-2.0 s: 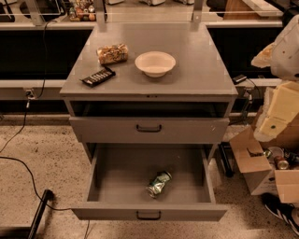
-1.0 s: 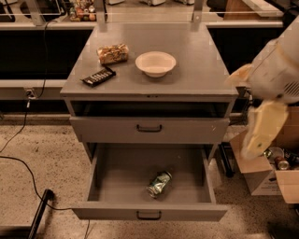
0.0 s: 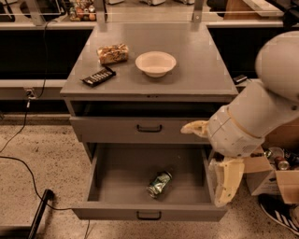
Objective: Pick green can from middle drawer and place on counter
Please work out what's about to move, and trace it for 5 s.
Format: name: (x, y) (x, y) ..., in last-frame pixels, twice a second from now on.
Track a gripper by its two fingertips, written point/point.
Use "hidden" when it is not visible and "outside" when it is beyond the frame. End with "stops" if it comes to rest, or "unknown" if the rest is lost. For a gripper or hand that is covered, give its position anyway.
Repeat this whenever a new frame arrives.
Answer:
robot gripper: (181, 130)/(219, 205) (176, 150)/(227, 214) (174, 155)/(230, 217) (166, 143)/(216, 202) (152, 127)/(197, 176) (147, 132)/(193, 178) (145, 150)/(191, 187) (141, 165)/(186, 195) (138, 175)/(182, 197) (140, 177)/(183, 196) (143, 177)/(185, 195)

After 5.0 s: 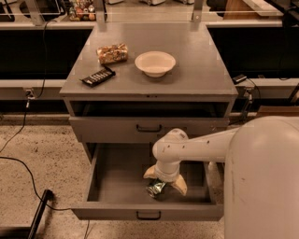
green can: (159, 184) (159, 184) (161, 185) (162, 187) (164, 187) (162, 176) (161, 168) (170, 153) (179, 138) (185, 114) (191, 91)
robot gripper: (143, 177)/(185, 195) (144, 177)/(183, 196) (148, 179)/(179, 195) (153, 182)/(174, 193) (155, 183)/(173, 192) (152, 172)/(169, 183) (150, 163)/(170, 174) (158, 149)/(181, 158) (166, 135)/(192, 143) (172, 112)/(197, 119) (177, 88)/(202, 96)

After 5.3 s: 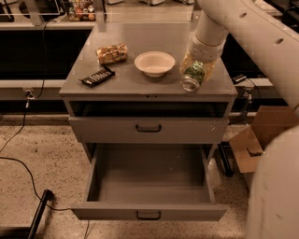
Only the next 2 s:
green can: (194, 76) (197, 75) (199, 75) stops
robot gripper: (181, 72)/(206, 80) (178, 68)/(214, 80) (176, 63)/(223, 79) (175, 58)/(229, 79) (178, 54)/(232, 78)

